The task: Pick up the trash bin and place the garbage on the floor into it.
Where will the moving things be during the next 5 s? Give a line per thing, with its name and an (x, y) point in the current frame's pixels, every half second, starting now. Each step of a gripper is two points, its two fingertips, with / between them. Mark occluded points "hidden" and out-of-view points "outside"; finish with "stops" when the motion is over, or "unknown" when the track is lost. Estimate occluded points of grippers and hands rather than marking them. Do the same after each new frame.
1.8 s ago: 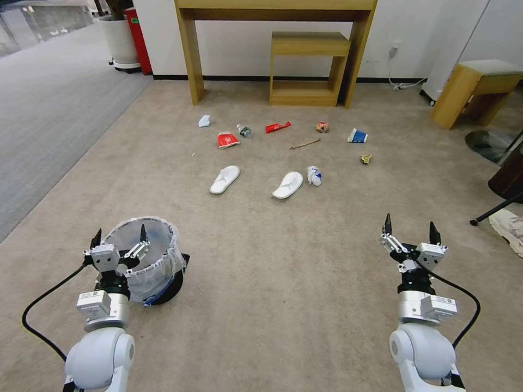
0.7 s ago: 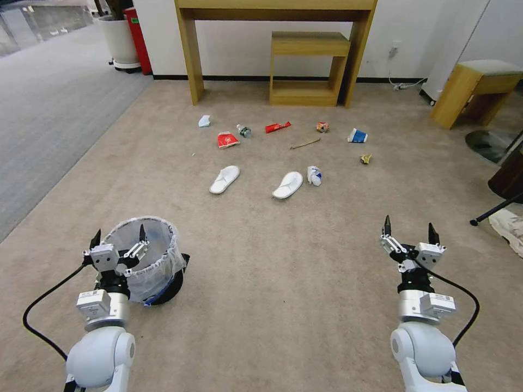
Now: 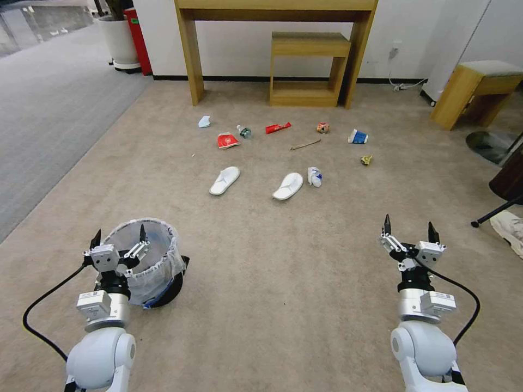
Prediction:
trash bin with plastic liner: (145, 263) (134, 280) (118, 313) (111, 329) (114, 330) (130, 330) (153, 331) (175, 333) (184, 333) (189, 333) (190, 333)
white slipper: (225, 180) (225, 188) (222, 201) (221, 208) (223, 209) (230, 208) (241, 208) (252, 208) (257, 208) stops
robot's left gripper: (103, 234)/(145, 228) (103, 234)/(146, 228) (104, 234)/(146, 228) (106, 235)/(148, 229) (107, 235)/(149, 229) (107, 235)/(149, 229) (107, 236)/(149, 230) (105, 237)/(147, 231) (107, 240)/(149, 234) (104, 256)/(146, 247) (105, 285)/(147, 277)

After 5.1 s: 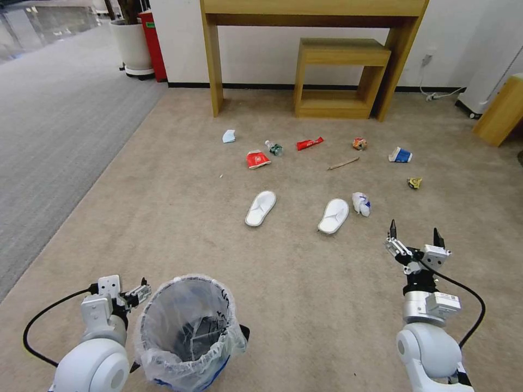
robot's left gripper: (104, 289)/(146, 281) (111, 294)/(153, 286) (123, 291)/(164, 285) (125, 303)/(166, 298) (124, 317)/(166, 312) (117, 339)/(161, 333) (119, 343)/(162, 336) (118, 340)/(160, 334) (123, 339)/(161, 333) (137, 334)/(152, 331) (148, 331)/(151, 330)
robot's right gripper: (436, 231)/(394, 222) (437, 231)/(395, 223) (446, 233)/(402, 223) (451, 234)/(406, 224) (452, 233)/(407, 223) (449, 234)/(405, 224) (448, 236)/(404, 226) (446, 236)/(402, 227) stops

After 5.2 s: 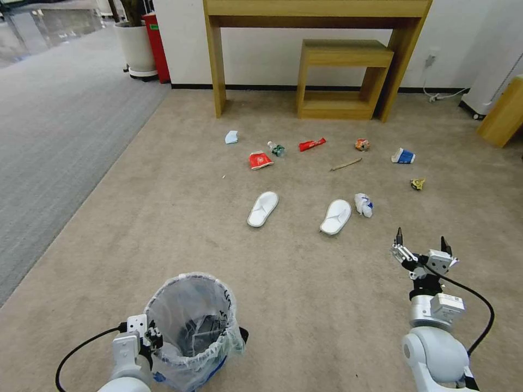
trash bin with plastic liner: (194, 331) (194, 330) (190, 328) (185, 324) (182, 308) (178, 290) (175, 287) stops
white slipper: (263, 209) (262, 209) (261, 208) (261, 208) (261, 208) (261, 208) (261, 208) (271, 209) (287, 209) stops
robot's left gripper: (149, 329)/(153, 329) (150, 328)/(153, 328) (151, 324)/(153, 323) (144, 307)/(146, 307) (138, 291)/(139, 291) (136, 278)/(137, 277) (131, 275)/(132, 275) stops
robot's right gripper: (443, 239)/(400, 230) (442, 240)/(399, 231) (442, 241)/(399, 233) (441, 243)/(398, 235) (440, 245)/(397, 237) stops

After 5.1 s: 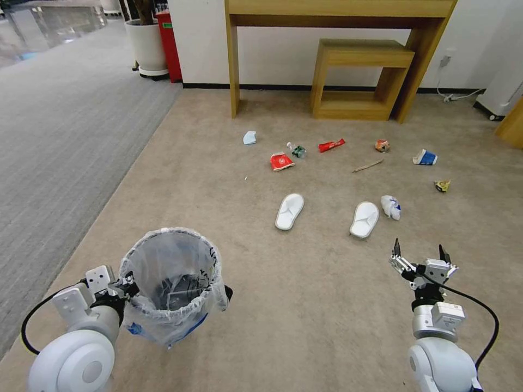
white slipper: (289, 212) (292, 226) (295, 239) (298, 254) (300, 270) (302, 287) (304, 305) (305, 318) (306, 324) stops
robot's right gripper: (441, 247)/(397, 241) (440, 247)/(396, 241) (439, 247)/(396, 241) (439, 248)/(396, 241) (439, 247)/(395, 241) (438, 247)/(394, 241) (437, 247)/(394, 241) (437, 248)/(394, 242) (427, 255)/(387, 248) (397, 268)/(362, 263) (371, 292)/(338, 290)

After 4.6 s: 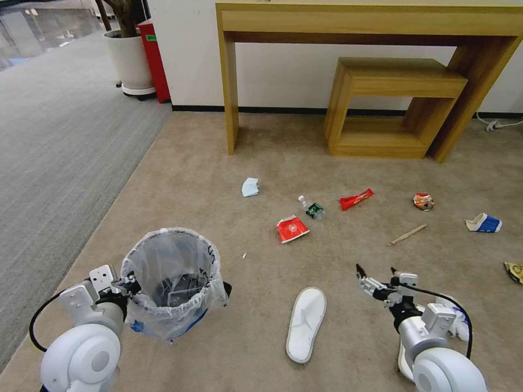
trash bin with plastic liner: (174, 284) (175, 286) (176, 287) (176, 289) (177, 290) stops
robot's left gripper: (132, 275)/(133, 275) (132, 277)/(133, 277) (135, 279)/(136, 278) (135, 281)/(136, 280) (136, 282)/(137, 282) (137, 283)/(138, 283) stops
robot's right gripper: (390, 271)/(355, 267) (368, 297)/(336, 293) (354, 318)/(321, 315) (333, 329)/(301, 325) (320, 331)/(287, 328) (319, 329)/(286, 329) (324, 325)/(291, 324) (321, 322)/(289, 321) (325, 313)/(293, 312) (325, 310)/(295, 309) (329, 312)/(299, 311)

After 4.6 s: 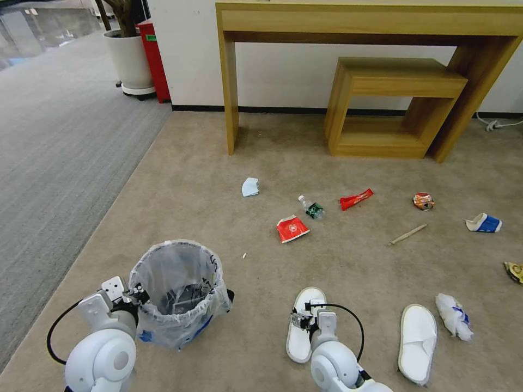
white slipper: (306, 324) (306, 324) (306, 324) (306, 324) (306, 323) (309, 322) (317, 319) (329, 315) (341, 310) (341, 292) (331, 261)
robot's right gripper: (326, 310)/(295, 309) (330, 312)/(300, 311) (331, 312)/(301, 311) (332, 313)/(302, 312) (331, 312)/(303, 311) (318, 309)/(307, 308) (315, 310)/(315, 310) (320, 312)/(320, 312) (342, 302)/(342, 302) (347, 286)/(347, 286) (339, 254)/(339, 254)

